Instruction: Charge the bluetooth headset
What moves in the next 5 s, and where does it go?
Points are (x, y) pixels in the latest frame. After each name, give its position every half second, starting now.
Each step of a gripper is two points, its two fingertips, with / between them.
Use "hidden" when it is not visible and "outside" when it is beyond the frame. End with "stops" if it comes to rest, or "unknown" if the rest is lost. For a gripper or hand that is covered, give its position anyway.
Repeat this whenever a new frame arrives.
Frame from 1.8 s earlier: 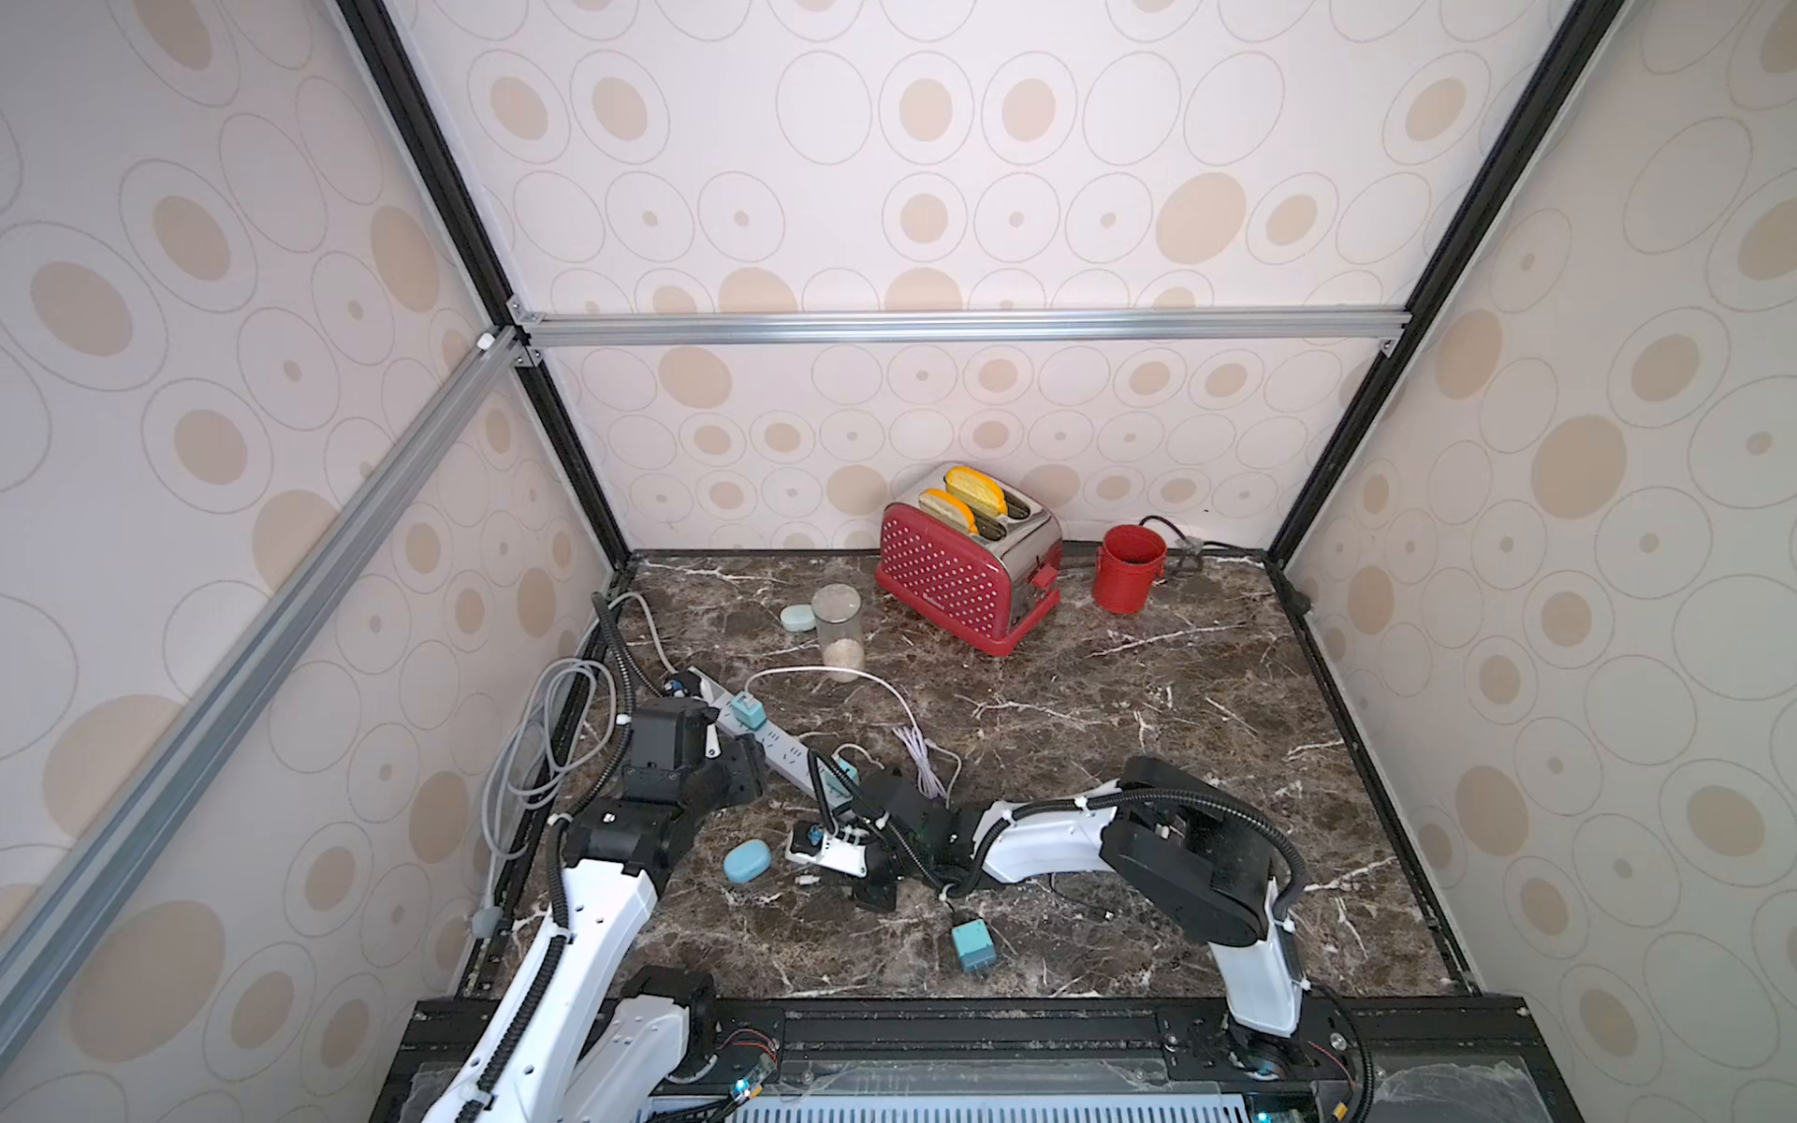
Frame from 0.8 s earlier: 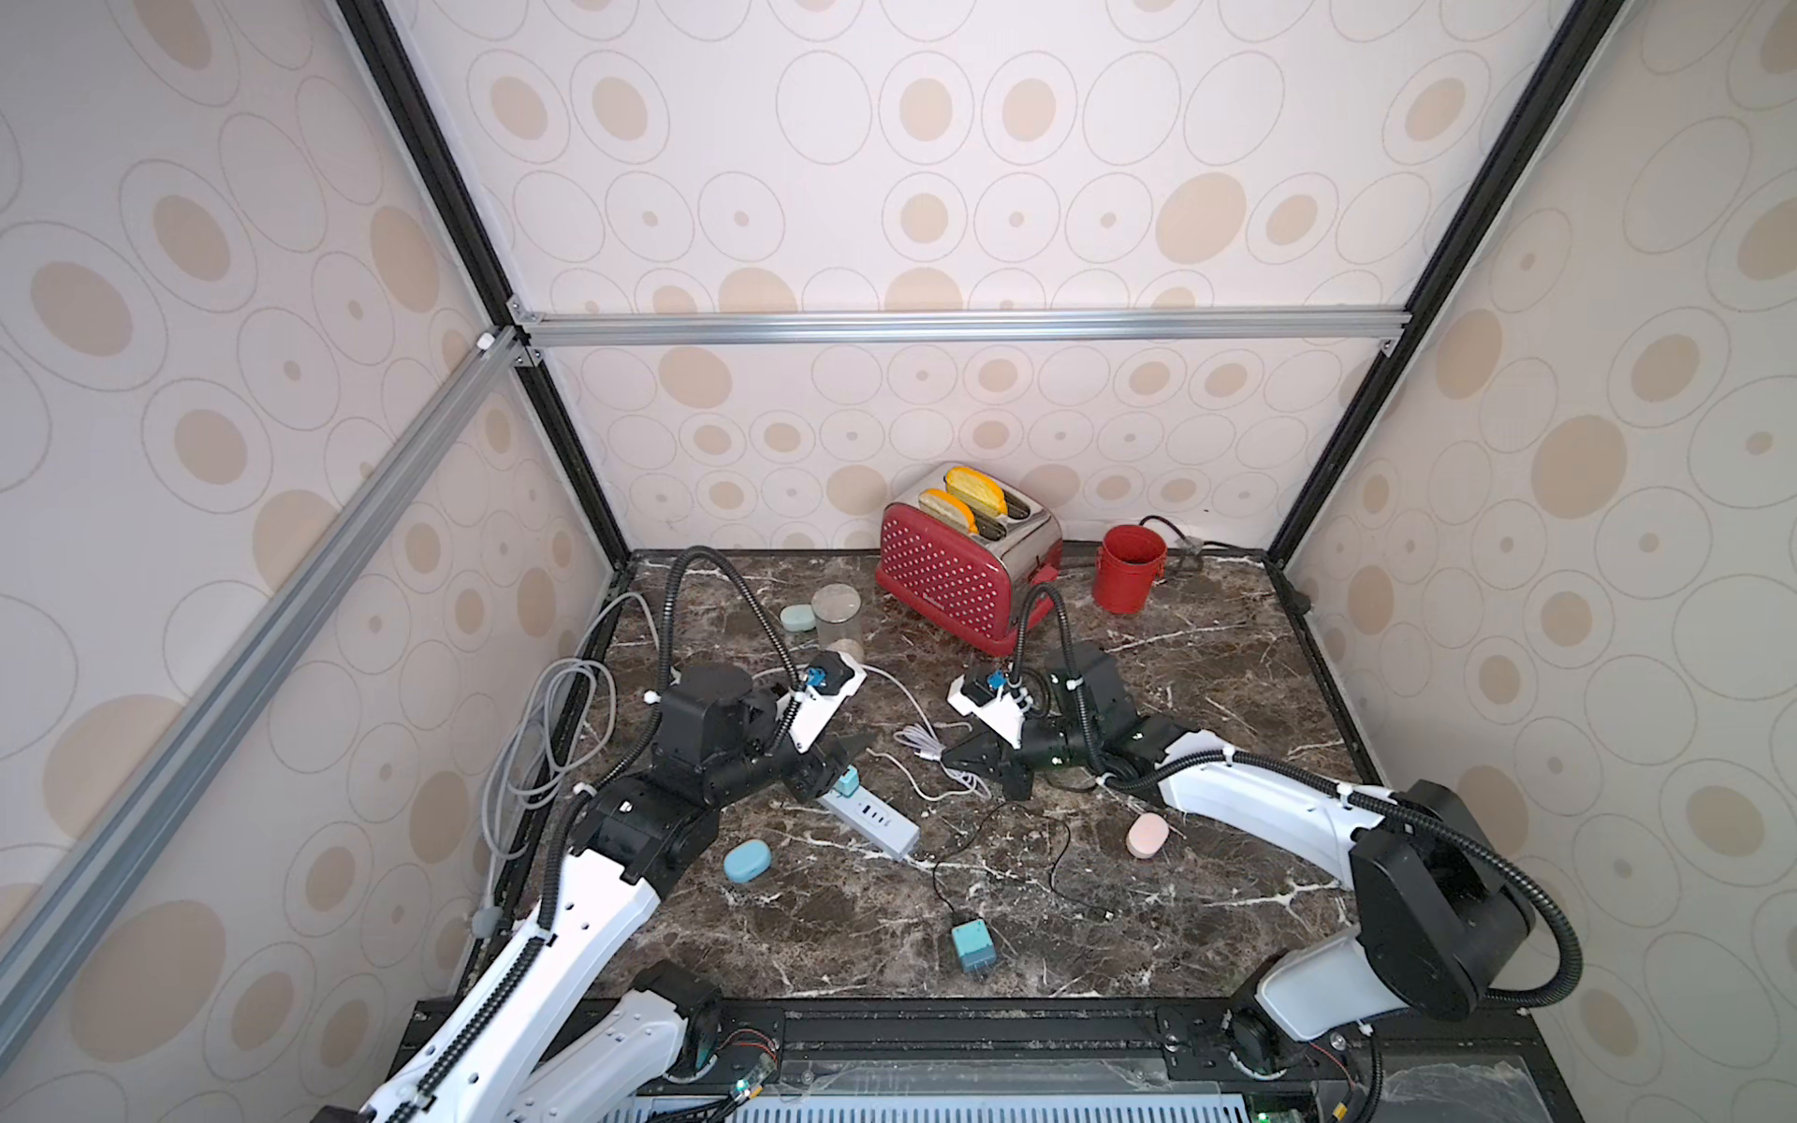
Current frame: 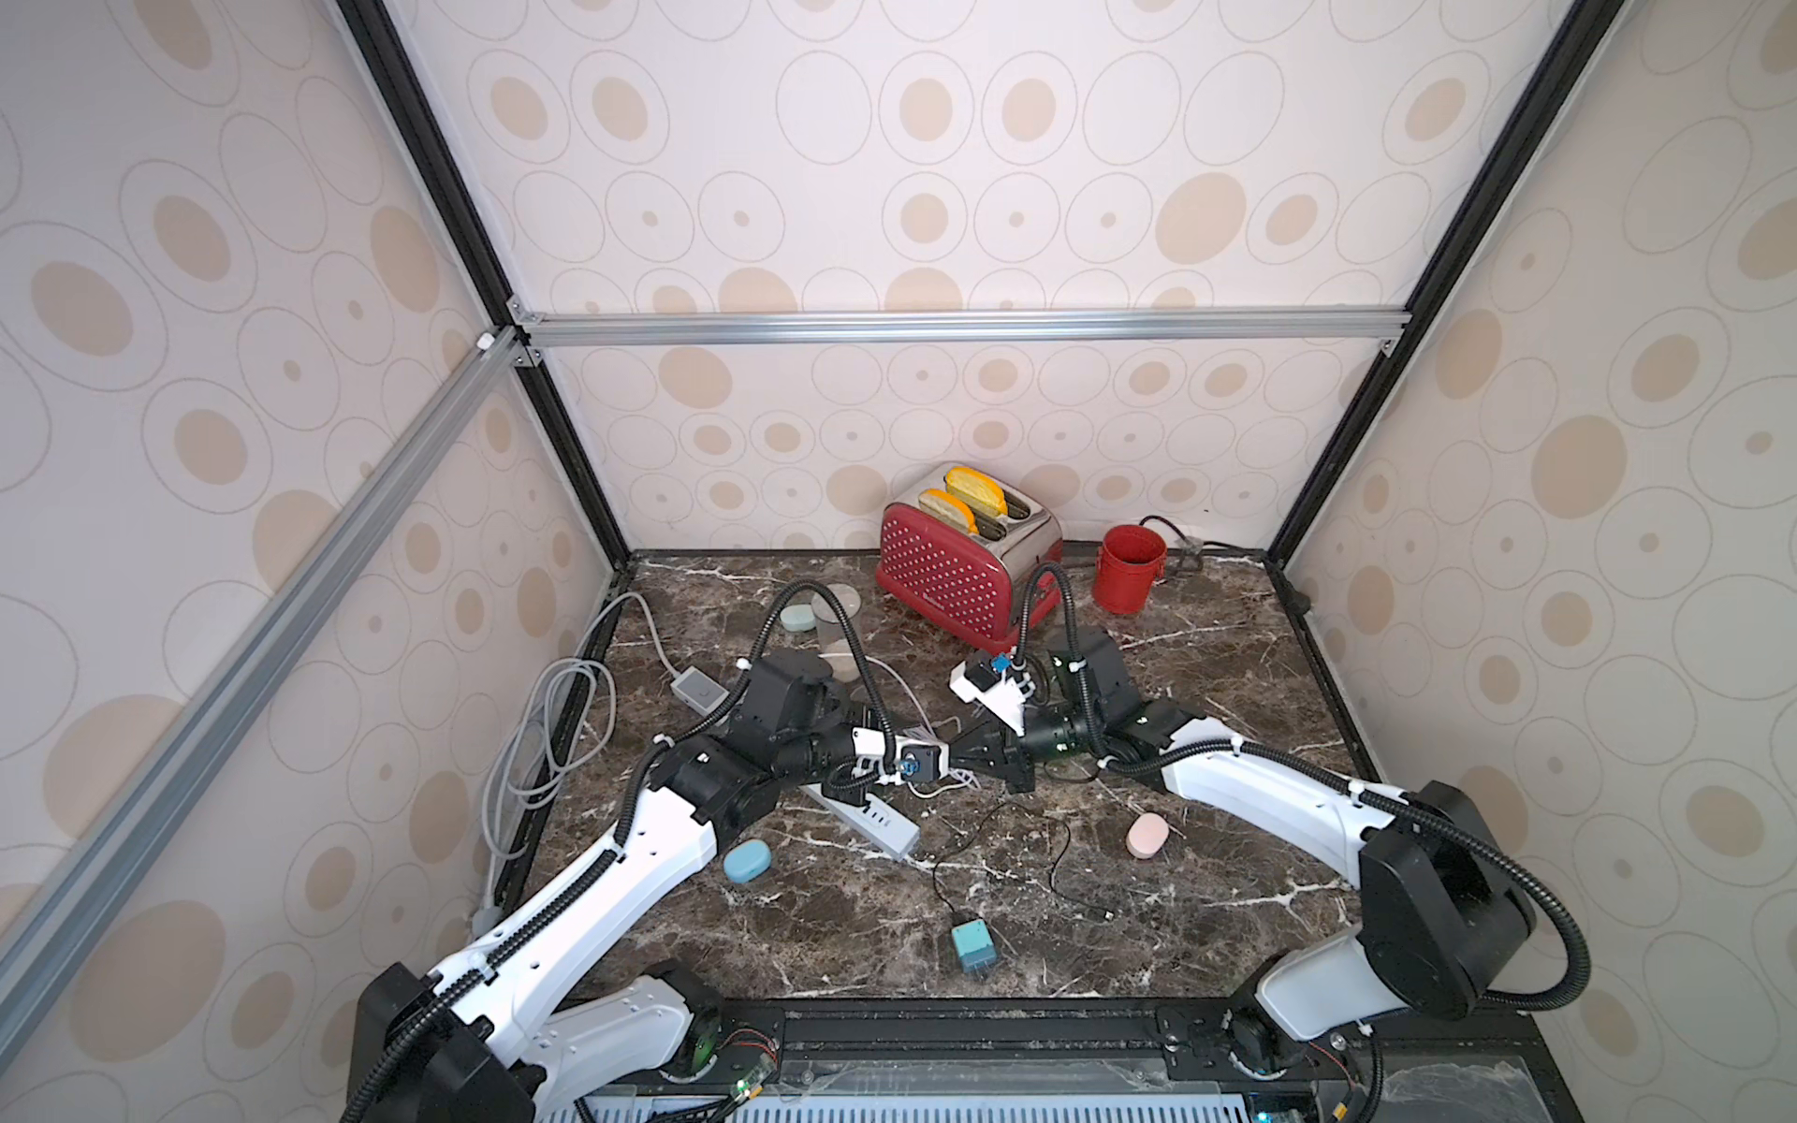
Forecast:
robot's left gripper: (917, 726)/(916, 763) (932, 729)/(926, 763) (928, 745)/(927, 750) (927, 740)/(927, 745) (933, 745)/(932, 750) (939, 737)/(939, 742) (902, 686)/(923, 739) (789, 758)/(820, 795) (743, 812)/(771, 859) (730, 836)/(761, 881) (733, 849)/(760, 877)
robot's right gripper: (938, 757)/(938, 757) (935, 755)/(935, 755) (932, 752)/(932, 750) (951, 765)/(959, 731) (940, 758)/(951, 720) (933, 747)/(936, 732) (950, 748)/(951, 747) (970, 764)/(971, 763) (977, 768)/(977, 767) stops

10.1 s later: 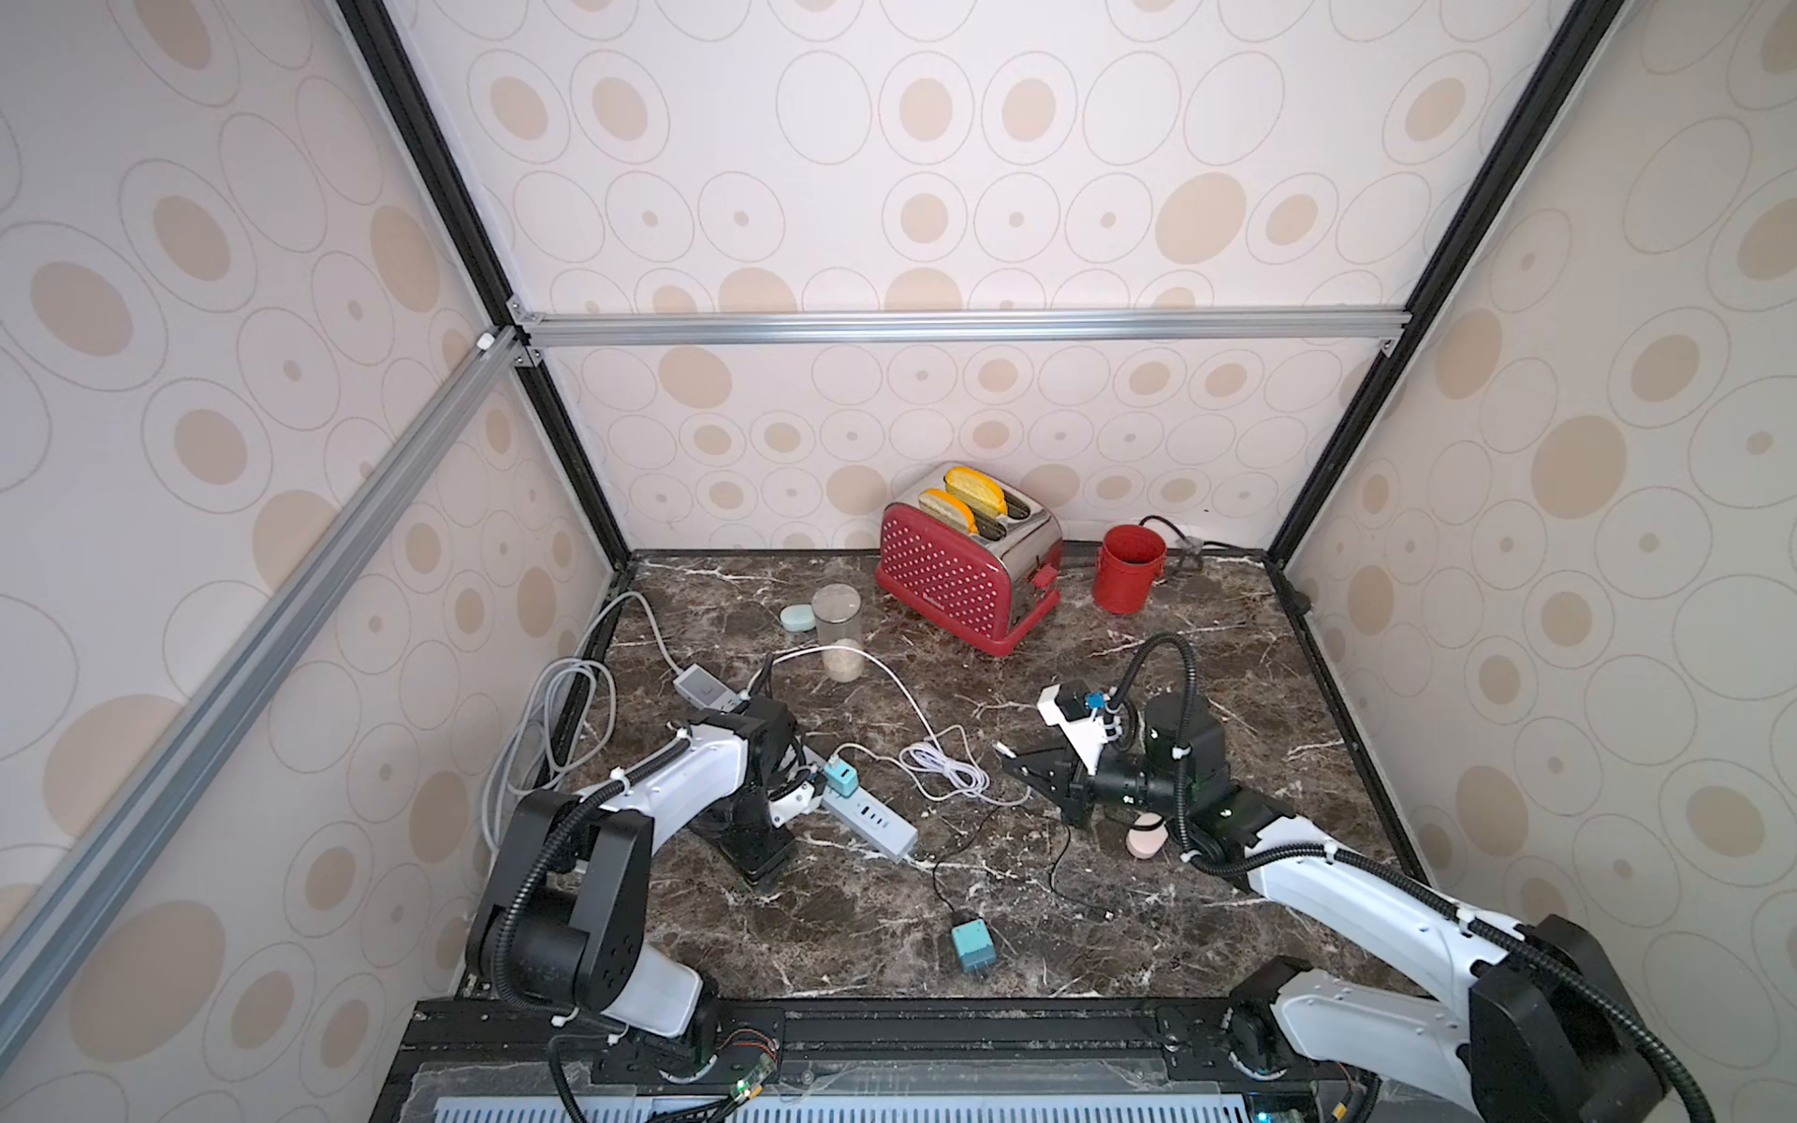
light blue earbud case: hidden hidden (761, 870) hidden hidden hidden hidden hidden hidden (825, 700) (886, 663)
robot's left gripper: (740, 858)/(770, 888) (746, 861)/(773, 888) (746, 858)/(772, 884) (749, 864)/(777, 895) (748, 866)/(775, 896) (747, 871)/(771, 899) (747, 880)/(768, 904) (751, 882)/(769, 902) (757, 827)/(777, 848) (809, 690)/(835, 707) (879, 668)/(897, 691)
robot's right gripper: (1003, 765)/(1003, 764) (1004, 765)/(1005, 764) (1005, 765)/(1005, 764) (1005, 766)/(1005, 765) (1005, 768)/(1006, 767) (1006, 767)/(1007, 766) (1007, 768)/(1008, 766) (1008, 766)/(1008, 765) (1007, 771)/(1008, 770) (952, 754)/(952, 753) (954, 738)/(955, 737)

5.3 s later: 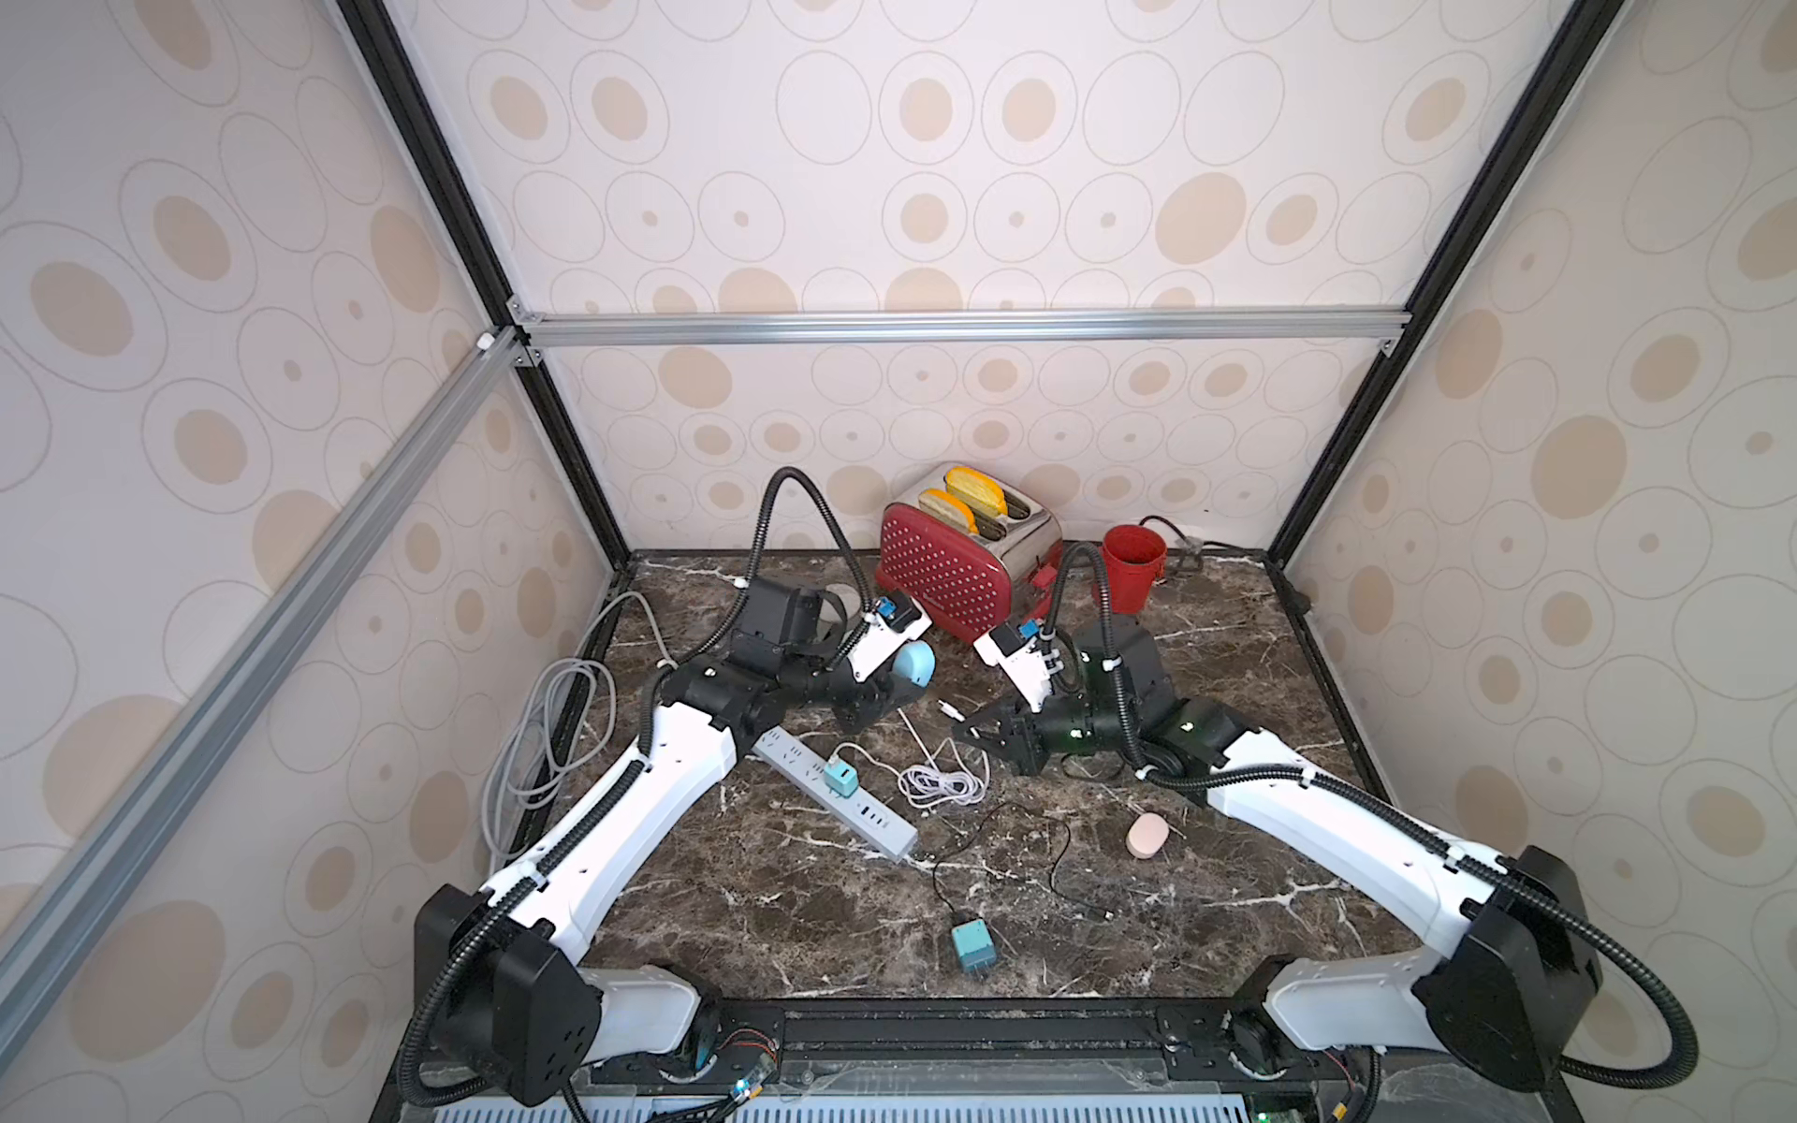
light blue earbud case: (913, 663) (937, 662) (937, 654) (942, 654) (949, 651) (955, 649) (957, 649) (957, 649) hidden hidden hidden
robot's left gripper: (907, 665)/(923, 691) (925, 657)/(941, 684) (925, 652)/(940, 681) (929, 650)/(945, 679) (931, 647)/(946, 676) (935, 642)/(951, 671) (937, 640)/(951, 670) (939, 645)/(951, 677) (951, 641)/(962, 673) (958, 638)/(968, 669) (969, 627)/(982, 656)
robot's right gripper: (950, 732)/(951, 731) (952, 727)/(953, 727) (957, 718)/(958, 718) (952, 705)/(953, 705) (951, 703)/(952, 703) (956, 700)/(957, 700) (956, 697)/(956, 697) (955, 702)/(956, 702) (968, 696)/(969, 696) (971, 691)/(972, 691) (985, 675)/(992, 676)

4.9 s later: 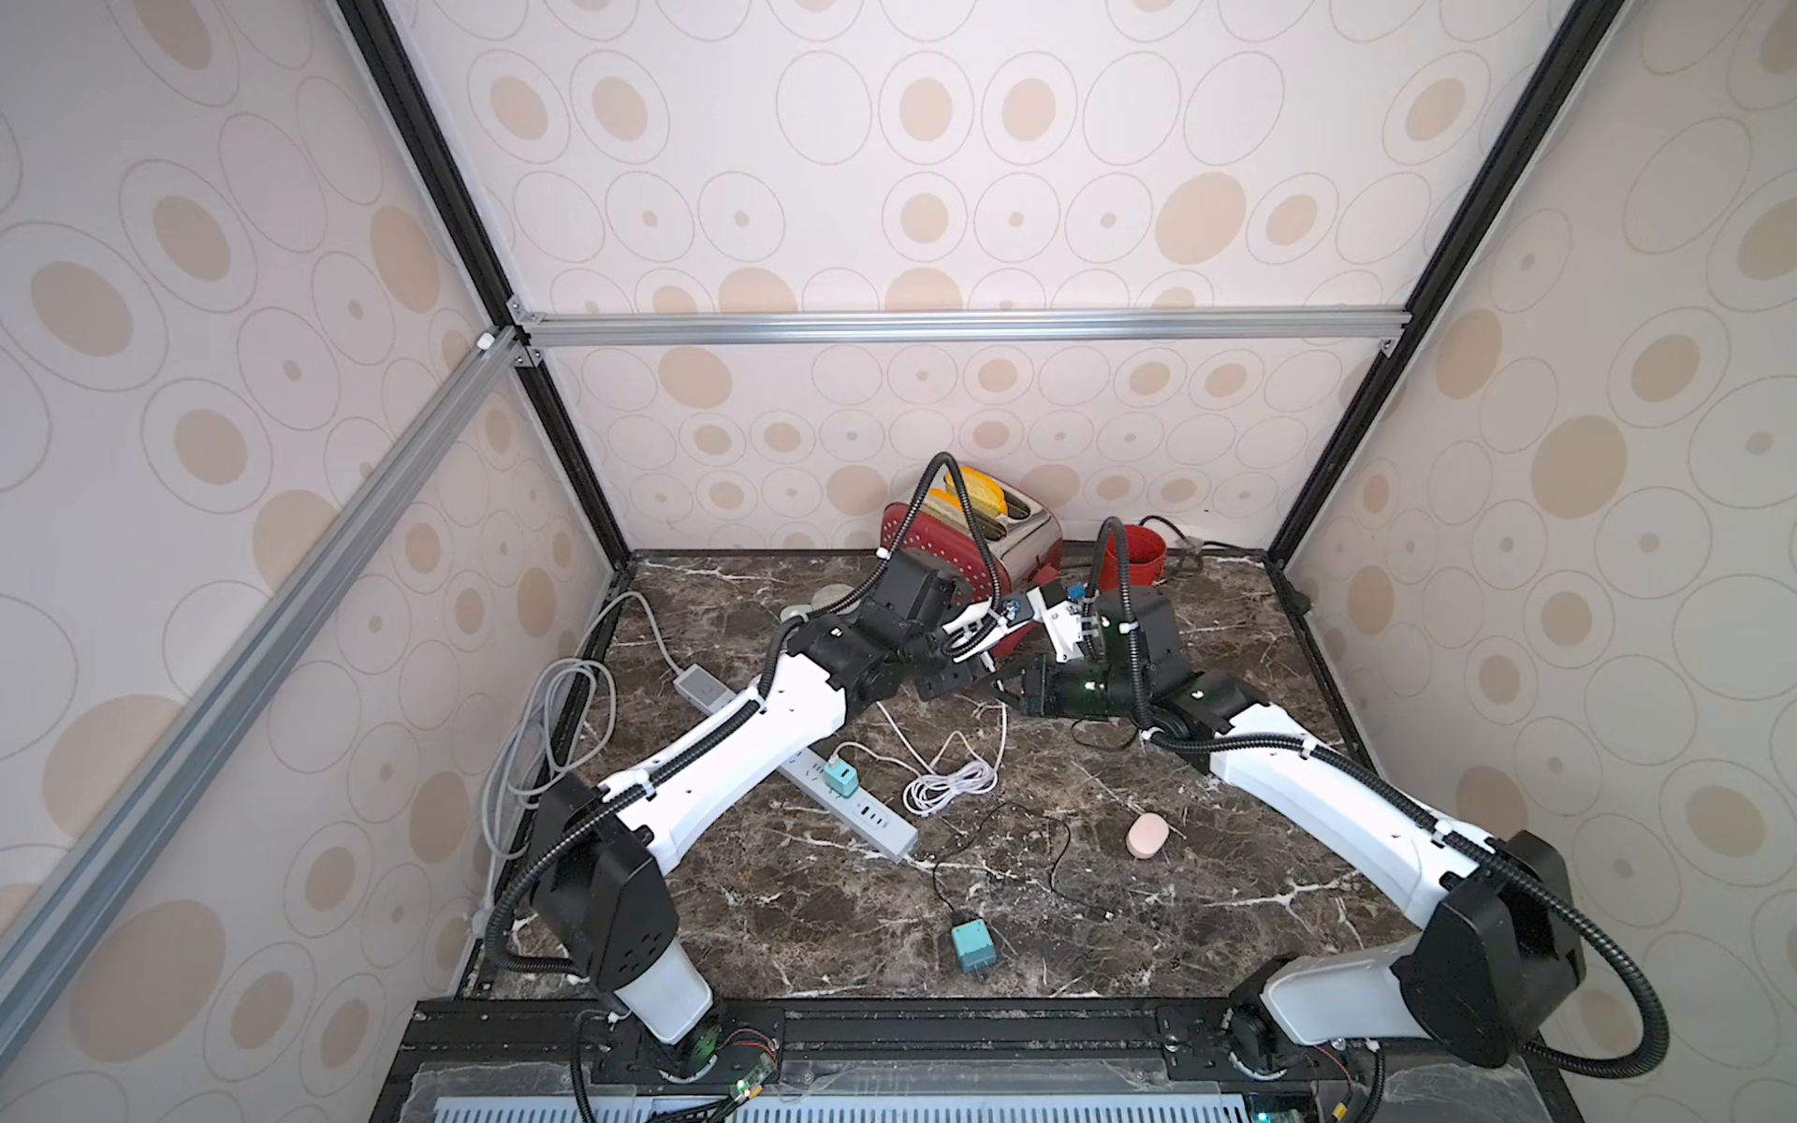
light blue earbud case: hidden (1000, 634) (1050, 649) (1074, 681) (1090, 697) (1102, 705) hidden hidden hidden hidden hidden
thin white charging cable: (854, 702) (848, 702) (848, 702) (848, 702) (848, 702) (848, 702) (848, 702) (848, 702) (848, 702) (848, 702) (896, 716)
robot's left gripper: (965, 628)/(977, 658) (973, 632)/(988, 657) (1029, 644)/(1040, 669) (1058, 685)/(1067, 708) (1068, 704)/(1076, 728) (1064, 693)/(1077, 733) (998, 628)/(1032, 668) (844, 707)/(894, 726) (794, 753)/(846, 767) (792, 756)/(845, 769) (840, 710)/(890, 713)
robot's right gripper: (981, 680)/(982, 680) (1075, 663)/(1108, 669) (1133, 693)/(1167, 714) (1132, 692)/(1164, 713) (1135, 691)/(1168, 712) (1137, 691)/(1172, 712) (1081, 715)/(1104, 721) (948, 719)/(965, 715) (921, 716)/(931, 713) (920, 728)/(920, 728) (952, 685)/(953, 685)

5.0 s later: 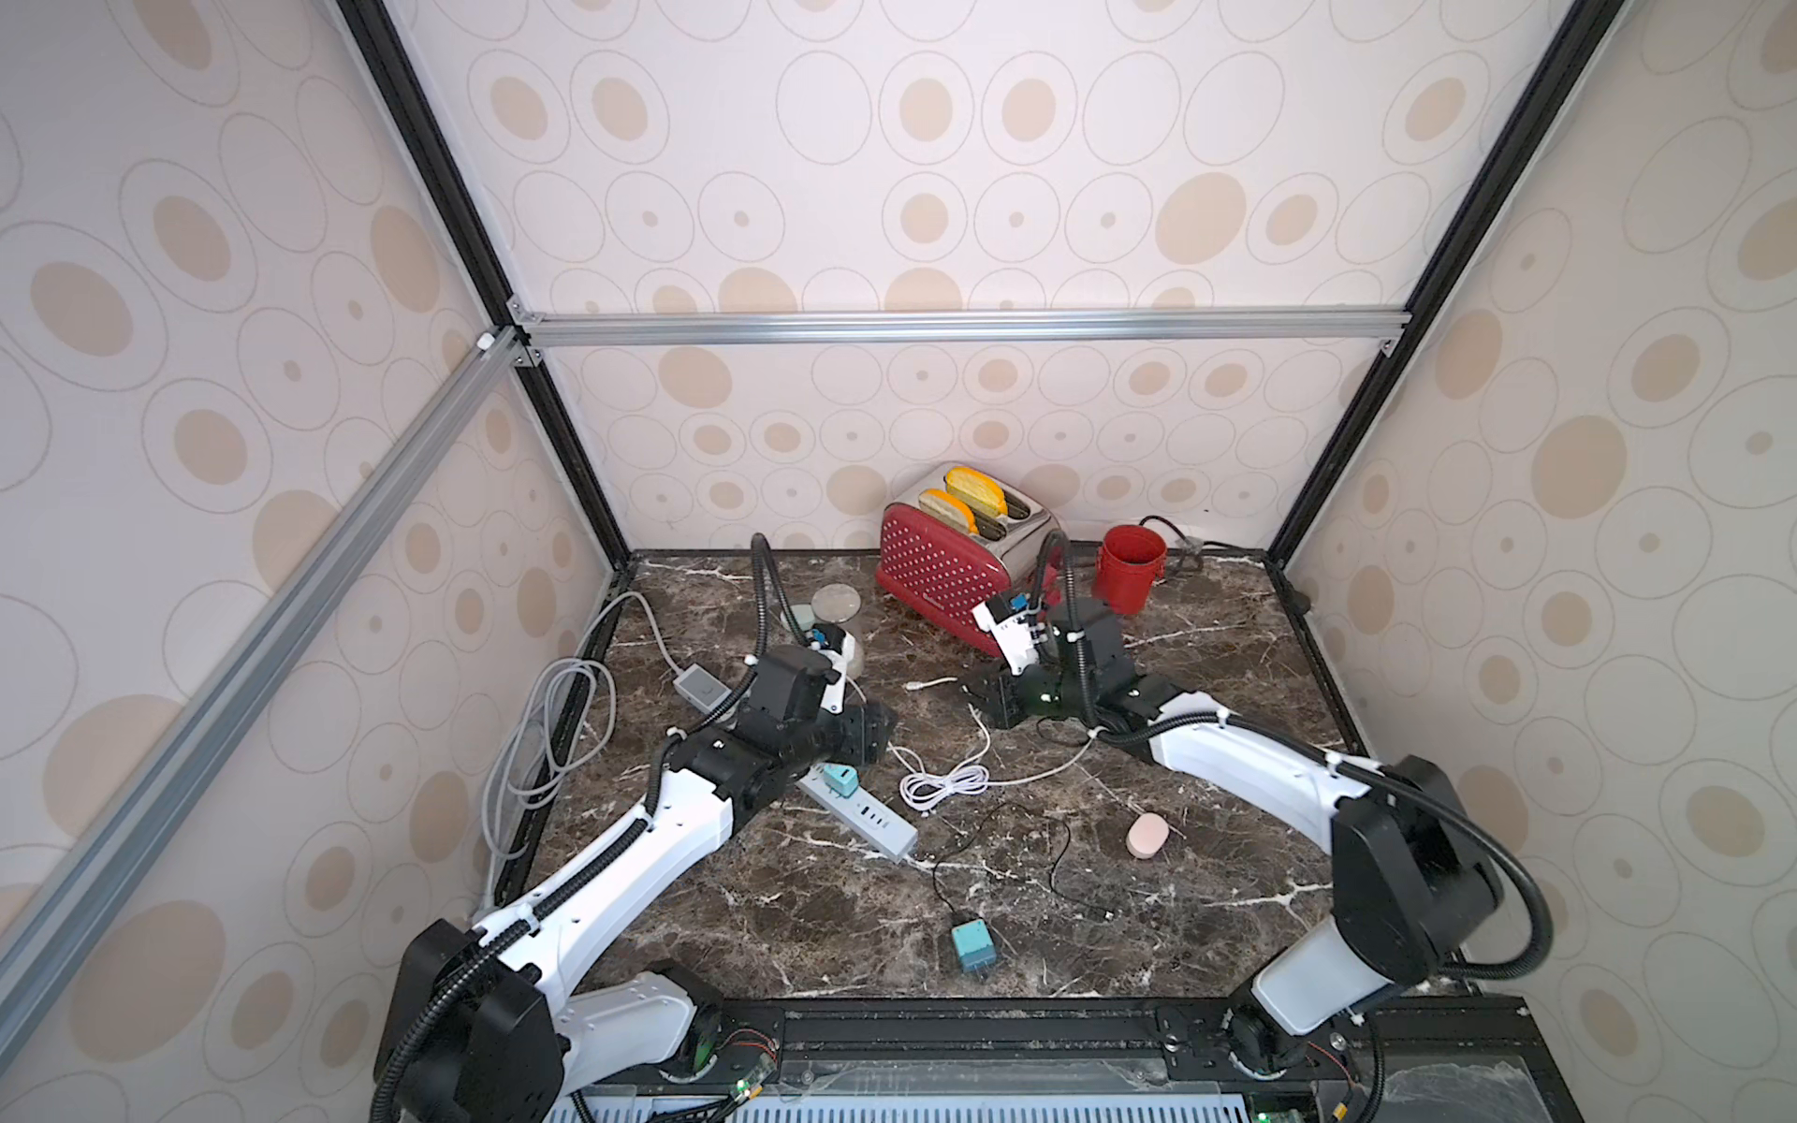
robot's left gripper: (840, 710)/(890, 714) (887, 673)/(915, 658) (923, 657)/(945, 645) (937, 629)/(948, 619) (941, 618)/(950, 611) (949, 614)/(953, 610) (954, 607)/(957, 605) (964, 611)/(967, 611) (984, 635)/(987, 637) (999, 678)/(1001, 681) (1008, 685)/(1010, 689)
robot's right gripper: (952, 685)/(953, 685) (975, 683)/(976, 682) (969, 642)/(969, 641) (964, 641)/(965, 640) (967, 637)/(967, 637) (965, 639)/(965, 638) (951, 654)/(951, 653) (946, 667)/(964, 652) (1004, 669)/(1018, 643) (997, 675)/(998, 647) (994, 675)/(994, 658)

